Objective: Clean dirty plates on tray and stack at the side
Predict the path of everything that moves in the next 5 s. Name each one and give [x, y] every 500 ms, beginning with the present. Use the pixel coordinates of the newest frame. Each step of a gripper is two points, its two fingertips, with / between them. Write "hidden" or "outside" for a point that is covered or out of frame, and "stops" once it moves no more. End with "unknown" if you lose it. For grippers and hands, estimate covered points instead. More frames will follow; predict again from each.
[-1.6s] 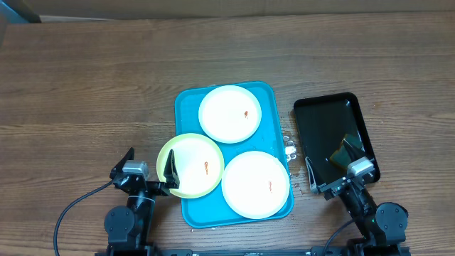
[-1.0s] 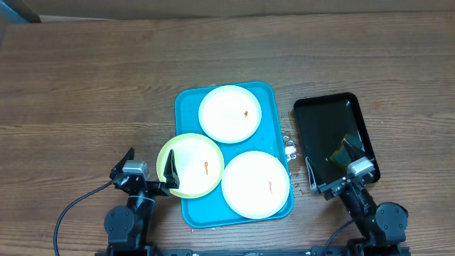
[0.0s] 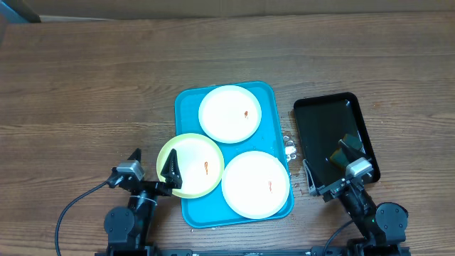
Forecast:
green and yellow sponge: [346, 151] [346, 151] [346, 151] [346, 151] [345, 152] [341, 153] [339, 152] [340, 149] [336, 146] [329, 144] [320, 140]
robot's left gripper: [142, 150]/[174, 151] [150, 144]/[181, 152] [148, 146]/[182, 140] [170, 152]/[202, 147] [151, 148]/[192, 154] [162, 146]/[201, 151] [165, 138]/[203, 143] [168, 138]/[205, 142] [169, 138]/[206, 141] [169, 141]/[206, 144] [168, 144]/[205, 147]
robot's right gripper: [305, 162]/[338, 143] [303, 173]/[331, 149] [313, 130]/[347, 128] [332, 131]/[358, 146] [343, 153]/[354, 161] [341, 151]/[343, 153] [325, 155]/[342, 163] [337, 165]/[337, 166] [338, 147]/[356, 158] [341, 146]/[341, 146] [317, 136]/[333, 141]

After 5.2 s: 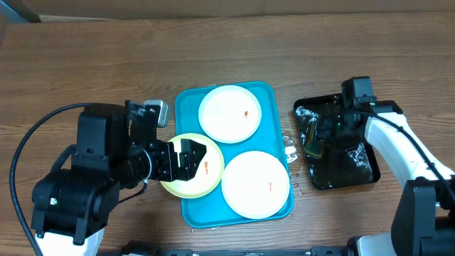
green and yellow sponge: [316, 139] [315, 141] [319, 146] [321, 149] [317, 151] [293, 165] [269, 178] [270, 188] [284, 185] [300, 173] [316, 158]
robot's left gripper: [168, 147]/[205, 149] [177, 158]/[215, 166] [196, 178]/[223, 180] [215, 194]/[230, 194] [222, 196]/[227, 195] [224, 193]/[225, 193] [224, 193]/[225, 193] [225, 193]/[225, 193] [229, 193]/[230, 193] [227, 194]/[227, 194] [229, 191]/[231, 190]
robot's right gripper: [316, 135]/[333, 141] [316, 142]/[317, 143] [319, 149]/[320, 149] [326, 146]/[327, 146] [323, 155]/[323, 155] [304, 172]/[305, 172] [270, 181]/[270, 181] [270, 190]/[270, 190] [296, 190]/[296, 190] [303, 161]/[304, 161] [339, 137]/[339, 138]

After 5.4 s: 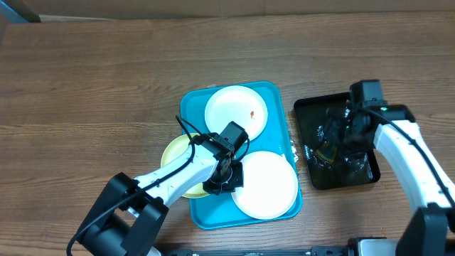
pinkish white plate: [264, 185] [289, 149] [335, 87] [332, 95] [329, 103] [284, 101] [239, 98] [193, 96] [155, 115] [118, 135] [102, 142]
robot's left gripper: [232, 189]/[232, 189] [237, 151]/[237, 151] [291, 85]/[291, 85] [301, 87]/[301, 87] [314, 87]/[314, 87] [315, 84]/[315, 84] [292, 95]/[292, 95] [151, 101]/[151, 101] [80, 161]/[80, 161] [77, 163]/[89, 143] [134, 154]/[150, 146]
robot's right gripper: [322, 137]/[342, 147] [372, 106]/[395, 128] [378, 111]/[399, 135] [376, 116]/[398, 140] [376, 116]/[398, 140] [376, 116]/[398, 140] [376, 117]/[397, 140] [376, 117]/[397, 140] [376, 117]/[398, 140] [375, 119]/[397, 141] [365, 121]/[389, 142]

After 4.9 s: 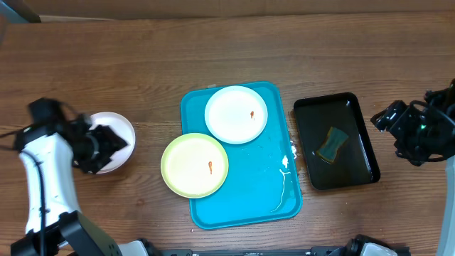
yellow-green plate: [195, 166] [195, 166] [202, 167] [223, 173] [231, 178] stops
green and yellow sponge: [332, 145] [332, 145] [332, 145] [332, 145] [332, 145] [330, 147] [332, 153] stops
robot's left gripper: [116, 157]/[130, 143] [145, 161]/[165, 160] [165, 174]/[166, 174] [192, 168]/[192, 168] [190, 177]/[210, 175] [190, 174]/[211, 172] [189, 174]/[213, 171] [191, 170]/[213, 170] [194, 171]/[215, 171] [192, 170]/[213, 171] [199, 176]/[206, 177]
robot's right gripper: [371, 121]/[394, 143] [341, 125]/[367, 140] [333, 127]/[360, 141] [324, 135]/[350, 147] [325, 141]/[344, 150] [327, 158]/[327, 158] [335, 142]/[350, 149] [339, 152]/[339, 152] [332, 153]/[347, 159] [329, 161]/[329, 161] [335, 157]/[335, 157]

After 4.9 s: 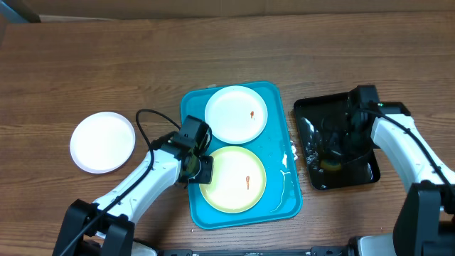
yellow-green plate: [232, 179] [237, 177] [240, 176] [240, 176] [241, 176] [241, 176] [240, 178] [239, 182] [237, 185] [283, 110] [330, 116]
green and yellow sponge: [331, 154] [305, 151] [265, 162] [255, 173] [265, 173] [288, 164] [303, 159] [315, 156] [326, 153] stops
robot's left gripper: [196, 175]/[209, 176] [207, 176]/[207, 176] [209, 177]/[209, 177] [208, 178]/[208, 178] [208, 179]/[209, 179] [215, 182]/[215, 182] [209, 181]/[209, 181] [209, 181]/[209, 181] [205, 182]/[206, 182] [247, 103]/[247, 103] [293, 102]/[293, 102]
robot's right gripper: [335, 158]/[335, 158] [303, 157]/[303, 157] [251, 174]/[251, 174] [249, 181]/[249, 181] [270, 184]/[270, 184] [285, 179]/[285, 179] [317, 150]/[317, 150] [329, 147]/[331, 147] [331, 136]/[344, 143] [358, 130]/[370, 142] [357, 135]/[368, 148]

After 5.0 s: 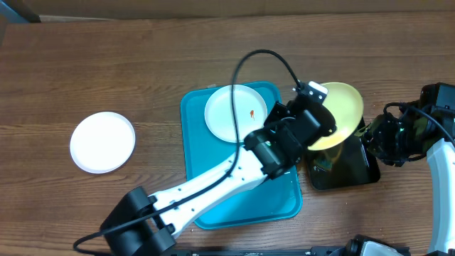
yellow-green plate: [330, 116] [321, 96] [326, 97] [326, 97] [323, 100] [322, 100] [178, 103] [88, 145] [80, 181] [77, 195] [77, 195]
robot's left gripper: [293, 102]/[293, 102] [295, 82]/[295, 82] [309, 80]/[309, 80] [309, 79]/[309, 79] [304, 79]/[304, 79] [300, 87]/[300, 87] [137, 113]/[138, 113] [65, 169]/[66, 168] [88, 146]/[104, 129] [87, 172]/[104, 153] [93, 178]/[105, 161]

